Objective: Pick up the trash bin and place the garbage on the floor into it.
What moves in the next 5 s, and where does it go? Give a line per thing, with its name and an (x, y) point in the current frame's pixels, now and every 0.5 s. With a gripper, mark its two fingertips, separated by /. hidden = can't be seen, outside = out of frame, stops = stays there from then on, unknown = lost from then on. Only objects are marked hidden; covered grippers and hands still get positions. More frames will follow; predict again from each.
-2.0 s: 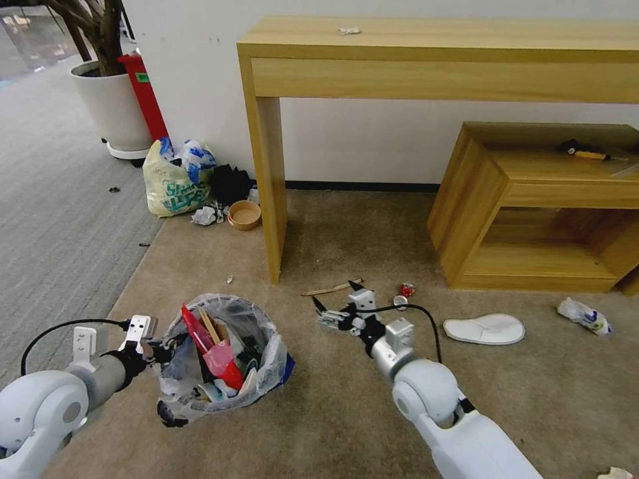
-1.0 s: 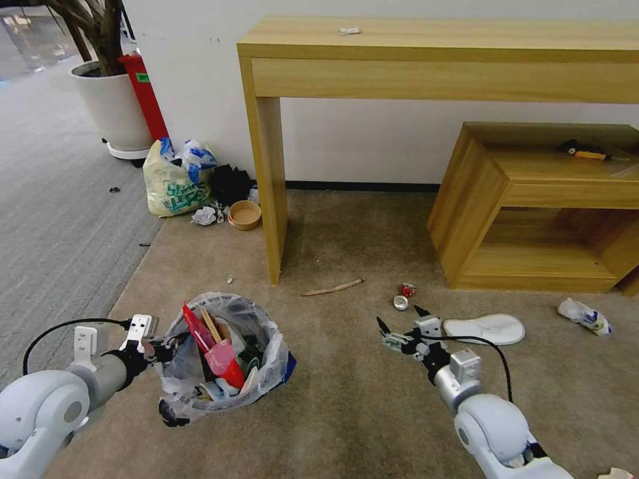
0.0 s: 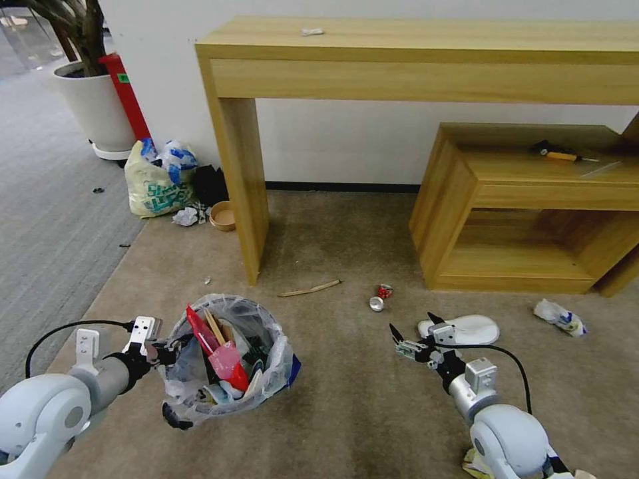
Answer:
trash bin with plastic liner: (229, 359) (230, 363) (232, 366) (232, 364) (232, 364) (232, 363) (232, 363) (233, 363) (237, 363) (241, 363) (243, 363)
yellow snack wrapper: (478, 466) (467, 466) (455, 465) (455, 465) (455, 465) (455, 463) (453, 454) (441, 404) (388, 318) (298, 290) (279, 303)
crushed red and white paper cup: (585, 477) hidden hidden (555, 478) (555, 478) (555, 478) (555, 478) (555, 478) hidden (555, 478) hidden
wooden stick: (310, 289) (302, 289) (294, 289) stops
robot's left gripper: (191, 337)/(191, 337) (194, 340)/(194, 340) (195, 343)/(195, 343) (196, 344)/(196, 344) (194, 342)/(194, 342) (194, 342)/(195, 342) (195, 341)/(195, 341) (196, 340)/(197, 340) (202, 340)/(202, 340) (204, 339)/(204, 339) (208, 338)/(208, 338)
robot's right gripper: (430, 314)/(391, 326) (443, 329)/(406, 345) (467, 382)/(435, 403) (473, 441)/(445, 465) (459, 445)/(432, 466) (452, 450)/(436, 464) (442, 456)/(440, 458) (434, 396)/(434, 396) (364, 295)/(364, 295) (277, 281)/(277, 281) (238, 316)/(237, 317)

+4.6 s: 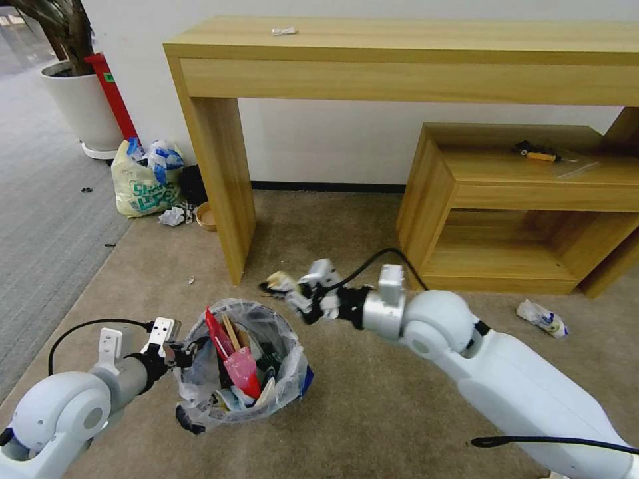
yellow snack wrapper: (281, 284) (278, 308) (276, 332) (274, 355) (271, 354) (269, 353) (269, 354) (268, 355) (270, 356) (266, 353) (265, 352)
crushed red and white paper cup: (555, 478) hidden hidden hidden hidden hidden hidden hidden (512, 478) stops
wooden stick: (294, 289) (294, 289) (294, 289) (294, 289) (294, 289) (294, 289) (294, 289) (283, 290) (265, 290) stops
robot's right gripper: (261, 288)/(261, 289) (244, 314)/(242, 318) (247, 305)/(231, 329) (264, 282)/(235, 320) (331, 272)/(302, 303) (405, 286)/(373, 307) (453, 296)/(415, 311) (464, 308)/(424, 321) (468, 326)/(427, 336) (518, 396)/(470, 393) outside/(482, 458)

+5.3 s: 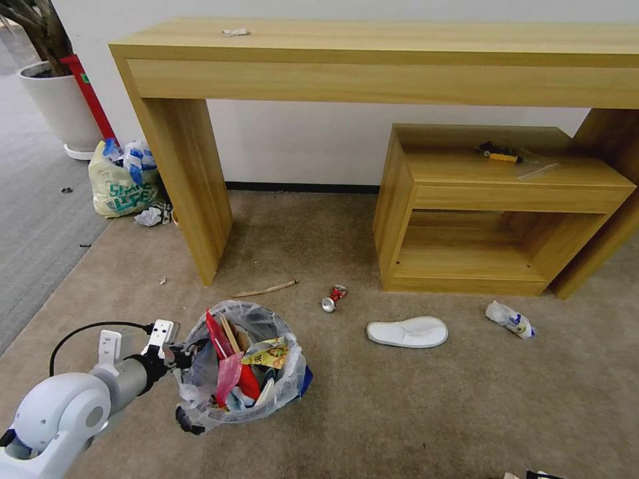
trash bin with plastic liner: (242, 363) (242, 365) (242, 366) (242, 365) (242, 363) (243, 362) (243, 358) (239, 348) (237, 341) stops
yellow snack wrapper: (266, 353) (266, 355) (266, 356) (266, 355) (266, 352) (266, 350) (266, 347) (261, 339) hidden hidden hidden
crushed red and white paper cup: (512, 478) (512, 478) (509, 478) (496, 462) (446, 390) (396, 317) (341, 264) (272, 291) (246, 310) (249, 319) (242, 319)
robot's left gripper: (206, 342)/(206, 342) (206, 343)/(206, 343) (207, 344)/(207, 344) (206, 342)/(206, 342) (206, 342)/(206, 342) (209, 342)/(209, 342) (205, 339)/(205, 339) (200, 331)/(200, 331) (198, 324)/(198, 324) stops
robot's right gripper: outside outside/(488, 478) outside outside (516, 467)/(516, 467) (482, 343)/(482, 343) (348, 255)/(347, 255) (274, 274)/(274, 275) (254, 311)/(254, 311) (257, 321)/(257, 321) (247, 324)/(247, 324)

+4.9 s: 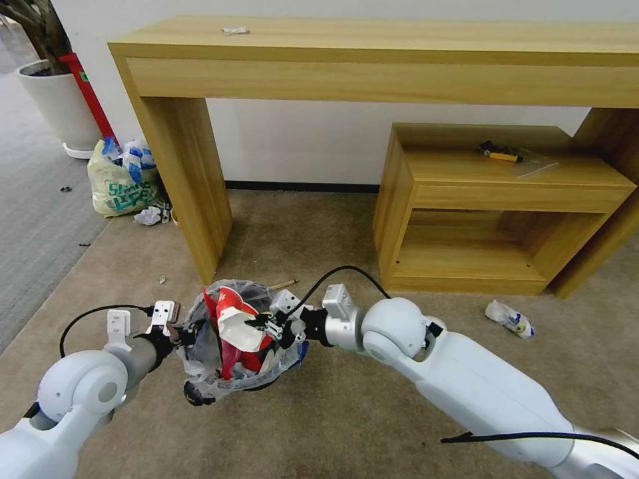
trash bin with plastic liner: (243, 339) (240, 339) (237, 339) (232, 338) (228, 339) (229, 341) (230, 343) (232, 344) stops
crushed red and white paper cup: (243, 319) (238, 318) (238, 321) (238, 327) (235, 331) (236, 333) (237, 335) (239, 336) stops
wooden stick: (265, 290) (265, 290) (265, 290) (265, 290) (267, 290) (273, 290) (279, 290) (289, 292) (303, 297) (309, 306) (321, 317)
robot's left gripper: (203, 323)/(204, 323) (202, 321)/(202, 321) (199, 322)/(199, 322) (194, 321)/(194, 321) (185, 323)/(185, 323) (188, 325)/(188, 325) (191, 327)/(191, 327) (194, 327)/(194, 327) stops
robot's right gripper: (248, 322)/(248, 322) (243, 321)/(243, 322) (252, 303)/(238, 322) (274, 265)/(241, 297) (357, 242)/(319, 258) (385, 249)/(345, 255) (388, 250)/(348, 254) (386, 252)/(347, 256) (382, 255)/(343, 259) stops

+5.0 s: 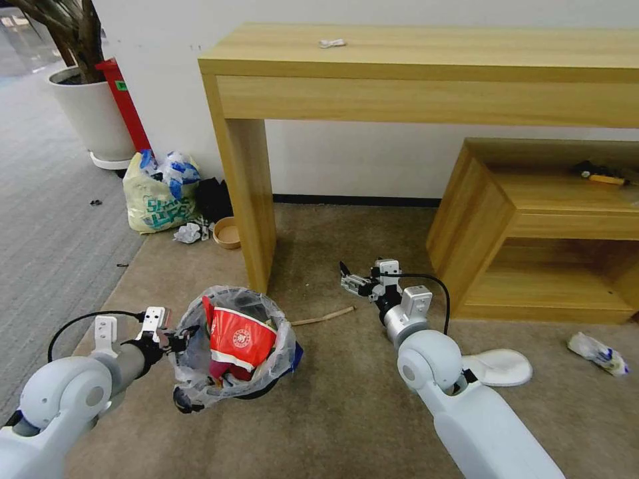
wooden stick: (321, 317) (337, 328) (352, 339) stops
robot's right gripper: (380, 259)/(342, 263) (384, 261)/(345, 264) (393, 269)/(356, 272) (410, 294)/(379, 303) (389, 302)/(373, 327) (365, 320)/(358, 349) (357, 324)/(354, 353) (349, 340)/(346, 366) (353, 337)/(347, 359) (354, 331)/(347, 350) (356, 333)/(348, 352)

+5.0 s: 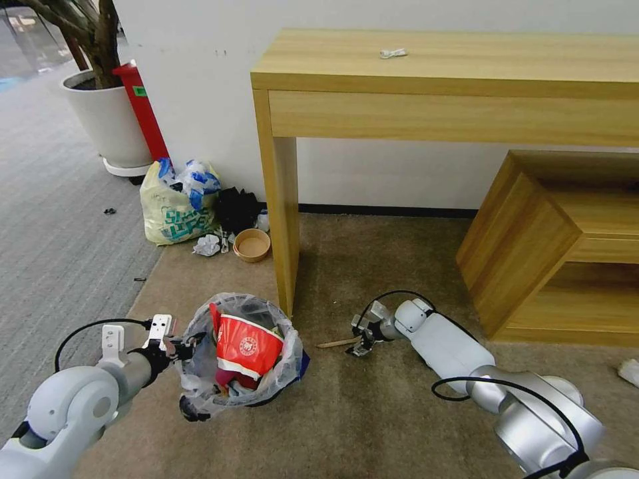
trash bin with plastic liner: (242, 354) (242, 354) (242, 353) (243, 355) (248, 358) (258, 360) (269, 362) (269, 362) (264, 362) (263, 359) (262, 354)
crushed red and white paper cup: (249, 346) (249, 346) (249, 345) (251, 347) (257, 352) (266, 355) (278, 357) (279, 356) (274, 355) (273, 352) (271, 349)
wooden stick: (351, 340) (349, 339) (346, 337) (346, 319) (311, 275) (254, 247) (216, 256) (231, 275) (229, 272) (235, 281) (240, 293)
robot's left gripper: (204, 336)/(204, 336) (204, 336)/(205, 336) (204, 335)/(204, 335) (205, 336)/(205, 336) (211, 340)/(211, 340) (222, 340)/(222, 340) (235, 339)/(235, 339) (235, 337)/(235, 337) (230, 337)/(230, 337) (229, 334)/(230, 334) (228, 330)/(228, 330)
robot's right gripper: (356, 333)/(348, 352) (355, 340)/(352, 346) (352, 343)/(352, 343) (349, 320)/(349, 320) (325, 282)/(325, 282) (251, 251)/(251, 252) (222, 263)/(222, 263) (235, 285)/(235, 285) (232, 277)/(232, 277) (239, 290)/(239, 290) (241, 299)/(240, 299)

